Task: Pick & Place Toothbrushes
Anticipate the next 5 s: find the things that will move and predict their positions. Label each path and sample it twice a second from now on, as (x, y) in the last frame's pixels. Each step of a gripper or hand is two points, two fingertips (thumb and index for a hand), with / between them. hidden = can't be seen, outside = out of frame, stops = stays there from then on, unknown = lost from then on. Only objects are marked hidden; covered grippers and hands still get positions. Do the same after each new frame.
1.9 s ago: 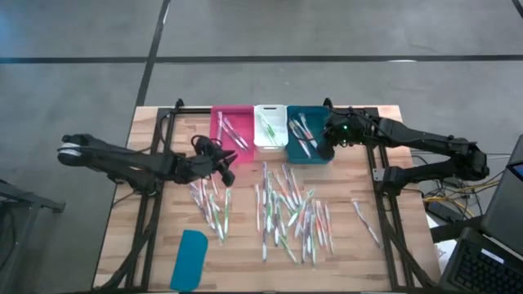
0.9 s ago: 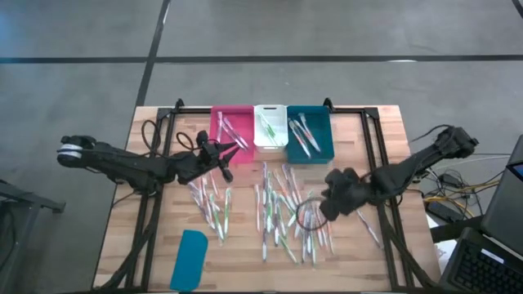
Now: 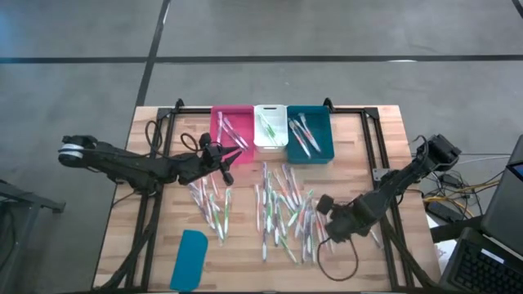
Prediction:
wrapped red toothbrush: (328, 228) (328, 228) (328, 228) (330, 229) (333, 229) (336, 230) (340, 225) hidden (308, 169) (311, 144) (314, 118)
robot's right gripper: (335, 217)/(335, 217) (321, 210)/(321, 210) (326, 213)/(322, 212) (332, 218)/(326, 217) (333, 222)/(330, 221) (339, 226)/(338, 226) (339, 216)/(339, 216) (316, 196)/(316, 196) (311, 162)/(311, 162) (341, 112)/(342, 112) (327, 95)/(328, 95)

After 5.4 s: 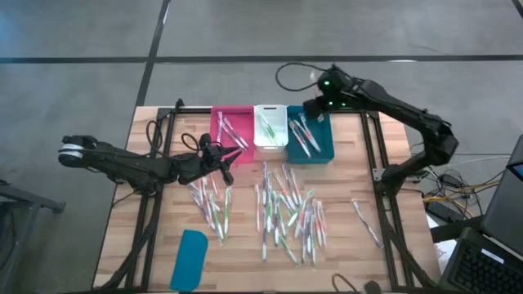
wrapped red toothbrush: (317, 96) (316, 113) (314, 128) (313, 131) stops
robot's right gripper: (315, 106)/(315, 106) (308, 125)/(309, 125) (313, 134)/(314, 134) (311, 138)/(315, 137) (311, 131)/(319, 129) (315, 128)/(320, 124) (313, 142)/(315, 138) (292, 181)/(291, 178) (285, 197)/(285, 196) (272, 200)/(270, 199) (274, 205)/(267, 202)

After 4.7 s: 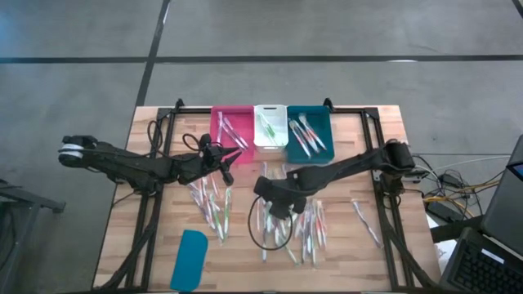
wrapped green toothbrush: (269, 198) (269, 198) (269, 198) (270, 198) (270, 185) (273, 149) (275, 116) (274, 117) (272, 118) (266, 123) (265, 127)
hand on the right: outside outside outside outside outside outside (300, 290)/(322, 279) (290, 285)/(307, 270) (279, 280)/(293, 261) (271, 292)/(270, 284) (277, 292)/(279, 284)
robot's right gripper: (272, 202)/(267, 200) (273, 207)/(266, 204) (272, 208)/(270, 207) (271, 207)/(270, 207) (271, 188)/(270, 188) (273, 146)/(272, 146) (276, 111)/(275, 111) (277, 111)/(277, 111) (278, 115)/(275, 115) (267, 122)/(266, 122) (269, 121)/(263, 123)

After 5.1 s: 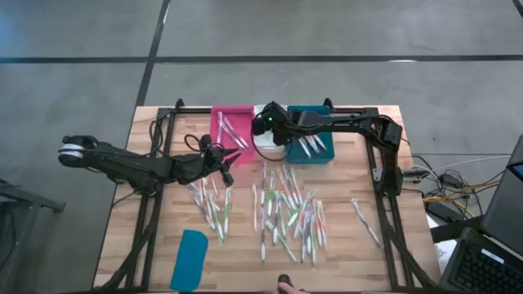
wrapped orange toothbrush: (255, 207) (255, 207) (255, 207) (255, 207) (255, 207) (255, 207) (255, 207) (255, 207) (255, 207) (248, 207) (236, 201)
robot's left gripper: (238, 149)/(240, 153) (238, 149)/(240, 153) (238, 149)/(240, 153) (238, 149)/(240, 153) (231, 155)/(233, 159) (226, 156)/(229, 159) (246, 164)/(249, 167) (261, 171)/(267, 178) (259, 176)/(265, 182) (262, 179)/(265, 182) (264, 179)/(265, 180)
robot's right gripper: (269, 118)/(262, 120) (268, 110)/(263, 108) (270, 115)/(270, 112) (290, 143)/(290, 143) (299, 163)/(299, 163) (305, 164)/(305, 164) (306, 165)/(306, 164) stops

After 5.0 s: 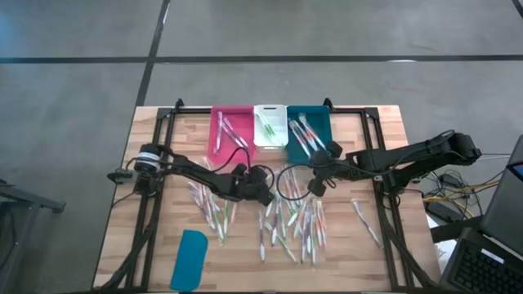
wrapped purple toothbrush: (263, 184) (263, 173) (253, 153) (235, 129) (228, 124) (223, 127) (225, 128) stops
robot's left gripper: (264, 179)/(265, 180) (266, 176)/(266, 176) (260, 151)/(261, 151) (235, 117)/(236, 117) (228, 120)/(228, 120) (223, 123)/(224, 123) (222, 123)/(225, 123) (224, 125)/(229, 125) (235, 132)/(239, 134) (248, 139)/(251, 145) (248, 137)/(251, 143)
robot's right gripper: (308, 167)/(308, 166) (309, 167)/(309, 167) (309, 167)/(309, 167) (308, 167)/(308, 167) (307, 167)/(307, 166) (306, 166)/(306, 166) (306, 166)/(306, 166) (306, 166)/(306, 166) (305, 169)/(305, 169) (313, 193)/(313, 193) (324, 217)/(324, 217)

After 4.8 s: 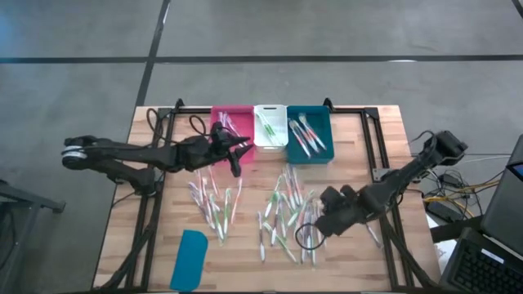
wrapped orange toothbrush: (318, 223) (318, 223) (318, 223) hidden hidden hidden (324, 173) (317, 145) (312, 137) stops
robot's right gripper: (323, 211)/(323, 211) (322, 219)/(323, 218) (320, 224)/(327, 219) (331, 221)/(338, 216) (337, 220)/(338, 219) (331, 207)/(331, 206) (324, 176)/(324, 175) (317, 138)/(317, 138) (311, 129)/(312, 129) (305, 130)/(307, 129) (305, 128)/(311, 123)

